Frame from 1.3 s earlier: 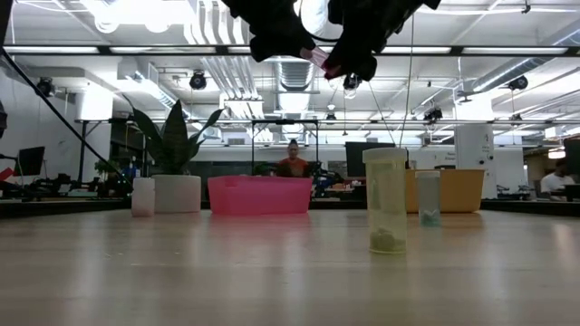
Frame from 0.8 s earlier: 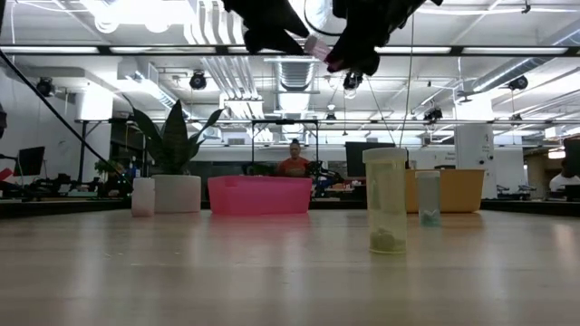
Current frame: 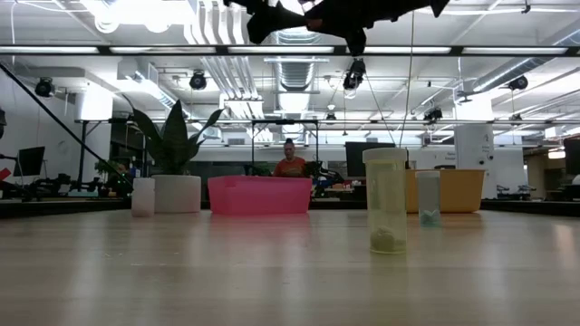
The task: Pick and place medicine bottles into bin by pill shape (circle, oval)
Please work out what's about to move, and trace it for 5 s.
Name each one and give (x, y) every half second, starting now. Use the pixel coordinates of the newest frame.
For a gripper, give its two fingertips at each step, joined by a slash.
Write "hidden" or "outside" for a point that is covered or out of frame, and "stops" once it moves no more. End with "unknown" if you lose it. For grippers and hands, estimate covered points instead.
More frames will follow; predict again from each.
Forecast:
small pink pill bottle: (310, 19) (314, 16) (317, 12) (321, 9) (311, 23) (305, 54) (307, 51) (308, 50) (309, 49) (316, 57) (359, 105)
robot's left gripper: (308, 21)/outside (307, 11)/outside (320, 11)/outside (321, 7)/(322, 1) (306, 41)/(307, 37) (307, 57)/(308, 53) (307, 55)/(309, 51) (309, 52)/(310, 48) (309, 51)/(311, 46) (306, 49)/(311, 33) (297, 32)/(302, 13)
robot's right gripper: (306, 17)/(307, 25) (314, 11)/(315, 19) (313, 10)/(314, 18) (313, 12)/(315, 21) (333, 20)/(337, 36) (323, 20)/(326, 36) (308, 32)/(311, 47) (308, 34)/(310, 47) (308, 37)/(310, 44) (315, 45)/(316, 53) (355, 96)/(359, 100)

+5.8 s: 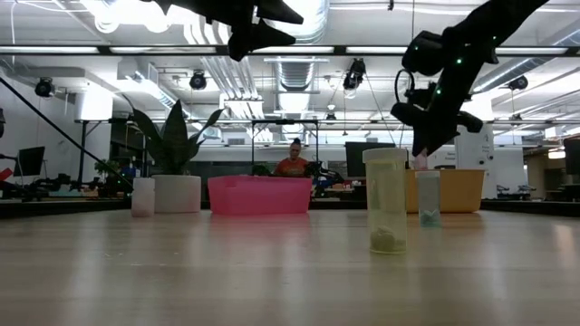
robot's left gripper: (293, 39)/(300, 22) (292, 40)/(300, 23) (292, 41)/(300, 24) (290, 43)/(299, 27) (290, 43)/(299, 27) (290, 43)/(299, 27) (287, 52)/(296, 34) (214, 115)/(230, 98) (155, 144)/(176, 138) (137, 166)/(156, 166) (140, 170)/(158, 173)
robot's right gripper: (416, 156)/(423, 156) (417, 164)/(425, 164) (421, 174)/(429, 174) (421, 180)/(430, 180) (417, 180)/(431, 180) (413, 157)/(428, 158) (406, 124)/(420, 129) (404, 112)/(417, 118) stops

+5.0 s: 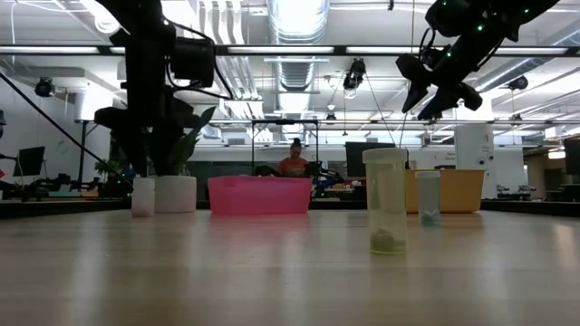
white pill bottle: (143, 197) (149, 185) (154, 173) (159, 160) (273, 74) (294, 57) (312, 43) (312, 41) (315, 37) (317, 12) hidden
robot's left gripper: (140, 170)/(158, 173) (139, 180)/(157, 182) (141, 187)/(154, 189) (154, 155)/(164, 154) (264, 74)/(271, 64) (297, 52)/(302, 39) (301, 45)/(306, 32) (303, 42)/(307, 29) (301, 42)/(307, 22) (293, 7)/outside outside
robot's right gripper: (403, 113)/(417, 119) (407, 116)/(420, 122) (407, 116)/(420, 122) (402, 101)/(414, 109) (379, 67)/(383, 82) (348, 30)/(349, 50) (322, 40)/(323, 61) (319, 47)/(319, 59) (320, 46)/(320, 56) (319, 15)/(320, 26) outside/(312, 2)

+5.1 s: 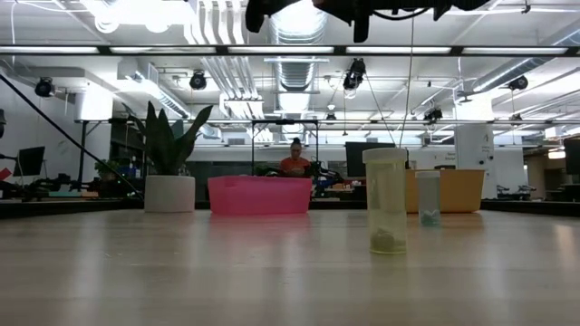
white pill bottle: hidden hidden hidden (300, 31) (305, 43) (306, 43) (308, 43) (324, 61) (339, 58) (346, 34) (354, 10)
robot's left gripper: outside outside outside (303, 38)/(307, 28) (307, 52)/(311, 44) (308, 50)/(312, 41) (308, 49)/(313, 40) (301, 48)/(310, 30) (284, 31)/(293, 12) stops
robot's right gripper: outside/(312, 1) outside/(312, 2) outside/(312, 13) (334, 29)/(340, 49) (325, 20)/(330, 40) (303, 25)/(309, 43) (302, 31)/(305, 40) (311, 44)/(315, 52) (347, 82)/(353, 87) (392, 128)/(401, 129) (349, 44)/(349, 58)

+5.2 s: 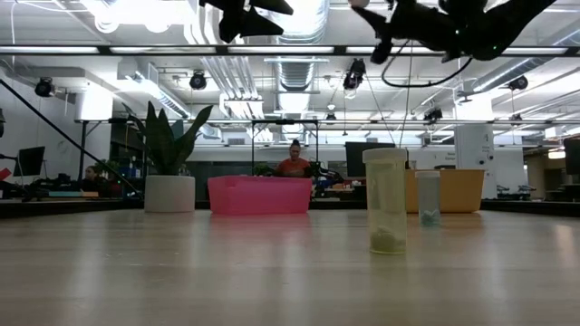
white pill bottle: (357, 1) hidden (382, 127) (414, 158) hidden hidden hidden hidden hidden hidden hidden
robot's left gripper: (281, 31)/(290, 14) (281, 31)/(291, 14) (280, 32)/(290, 15) (280, 35)/(290, 19) (280, 37)/(291, 21) (280, 37)/(291, 22) (269, 47)/(279, 23) (120, 41)/outside outside outside outside
robot's right gripper: outside/(352, 7) (352, 6)/(348, 18) (401, 127)/(411, 130) (407, 155)/(416, 157) (415, 176)/(423, 177) (413, 179)/(427, 180) (389, 135)/(400, 141) (362, 94)/(370, 102) (359, 100)/(368, 108) stops

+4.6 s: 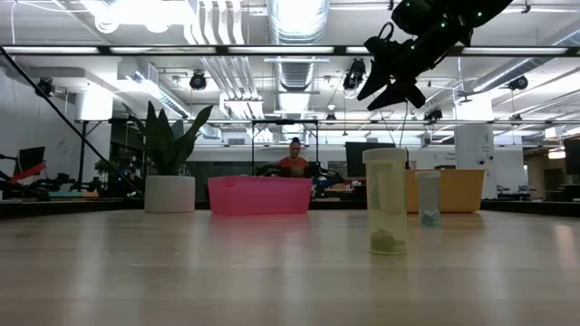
amber pill bottle: hidden hidden hidden hidden (179, 129) (239, 137) (250, 161) (243, 182) hidden hidden hidden
robot's left gripper: outside outside outside outside (143, 112)/(138, 107) (244, 116)/(247, 113) (254, 152)/(258, 151) (240, 172)/(245, 171) (240, 177)/(245, 176) (236, 178)/(245, 177) (239, 140)/(247, 137)

